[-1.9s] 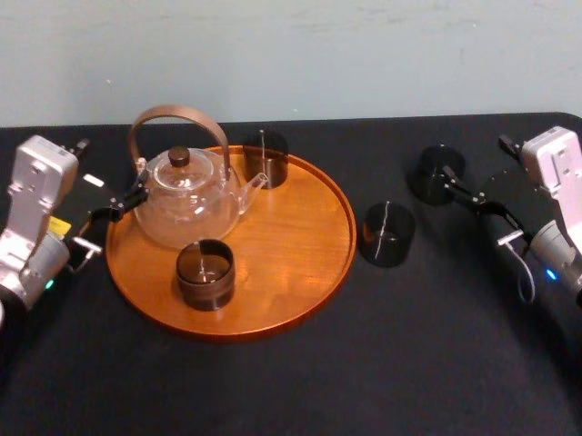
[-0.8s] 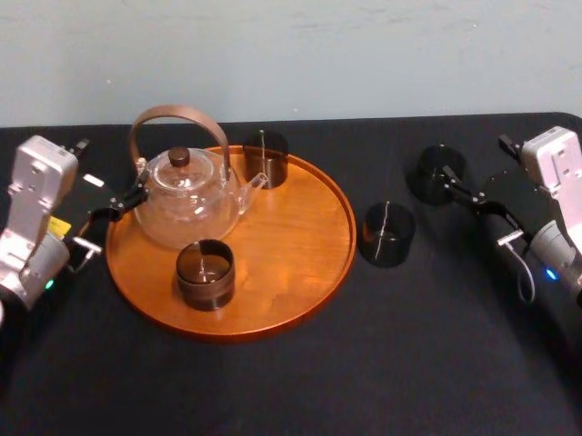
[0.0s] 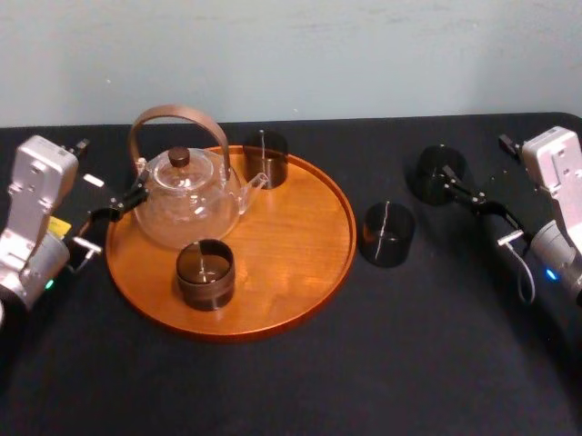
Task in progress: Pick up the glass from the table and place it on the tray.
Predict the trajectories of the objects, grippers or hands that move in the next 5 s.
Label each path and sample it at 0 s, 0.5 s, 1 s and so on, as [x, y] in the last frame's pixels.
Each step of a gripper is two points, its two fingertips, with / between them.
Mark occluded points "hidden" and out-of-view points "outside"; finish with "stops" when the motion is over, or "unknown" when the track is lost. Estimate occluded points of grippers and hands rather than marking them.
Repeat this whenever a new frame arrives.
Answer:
robot's right gripper: [449, 172]/[501, 146] [449, 172]/[501, 145] [449, 172]/[501, 145] [441, 190]/[491, 161] [420, 227]/[467, 196] [397, 250]/[441, 220] [393, 256]/[436, 228] [388, 252]/[430, 226] [377, 243]/[417, 217] [367, 237]/[406, 212] [365, 237]/[402, 213]

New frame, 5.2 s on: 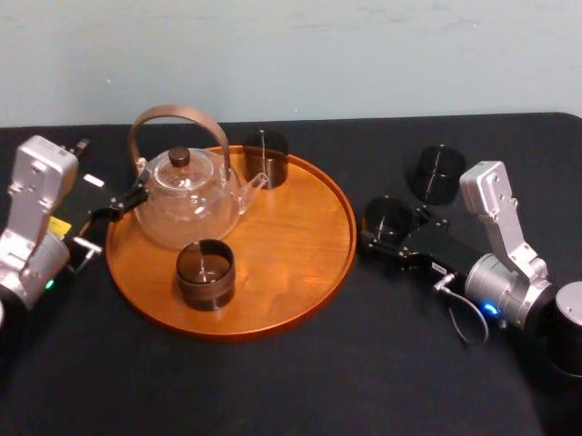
smoky glass cup: [387, 228] [388, 228] [385, 217] [341, 221] [301, 232] [279, 245] [275, 252] [272, 258] stops
robot's right gripper: [366, 236]/[401, 213] [367, 236]/[401, 213] [363, 226]/[399, 202] [323, 229]/[358, 198] [276, 243]/[310, 209] [257, 262]/[289, 227] [253, 273]/[284, 239] [249, 276]/[279, 241] [250, 282]/[284, 244] [269, 273]/[305, 235] [287, 275]/[324, 237]

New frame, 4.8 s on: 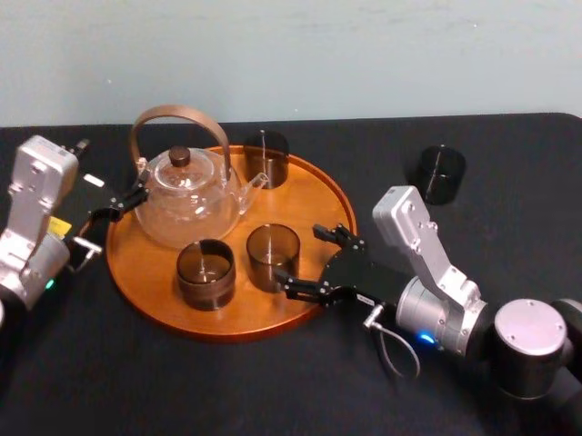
robot's right gripper: [278, 274]/[315, 236] [323, 264]/[362, 229] [406, 228]/[450, 206] [447, 207]/[493, 191] [439, 191]/[484, 177] [436, 184]/[480, 172] [430, 177]/[473, 165] [417, 171]/[458, 158] [417, 171]/[459, 157] [415, 175]/[456, 162] [416, 175]/[457, 162]

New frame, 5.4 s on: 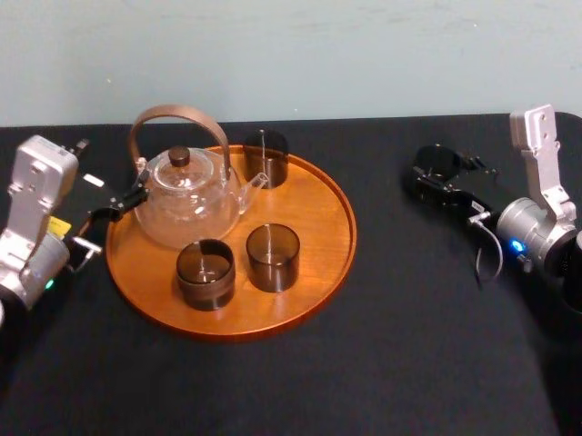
smoky glass cup: [436, 174] [426, 171] [387, 163] [357, 174] [327, 184] [309, 192] [308, 195] stops
robot's right gripper: [418, 174]/[455, 162] [408, 170]/[445, 157] [368, 165]/[404, 147] [325, 171]/[360, 150] [298, 189]/[332, 166] [292, 198]/[325, 175] [292, 200]/[325, 178] [288, 203]/[321, 182] [288, 204]/[321, 182] [290, 205]/[327, 181] [301, 203]/[339, 177]

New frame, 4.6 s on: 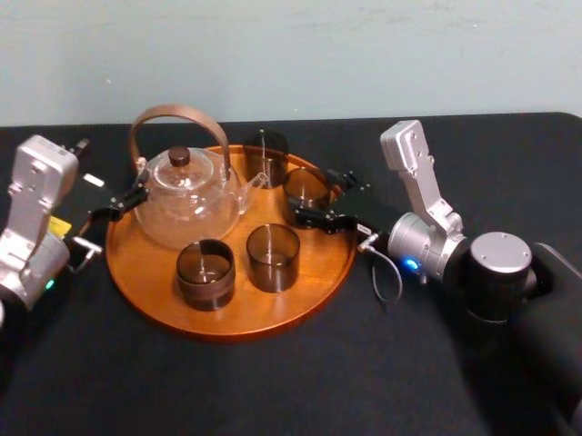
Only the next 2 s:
robot's right gripper: [292, 203]/[329, 179] [306, 203]/[345, 177] [364, 187]/[406, 163] [437, 158]/[483, 144] [438, 157]/[483, 143]

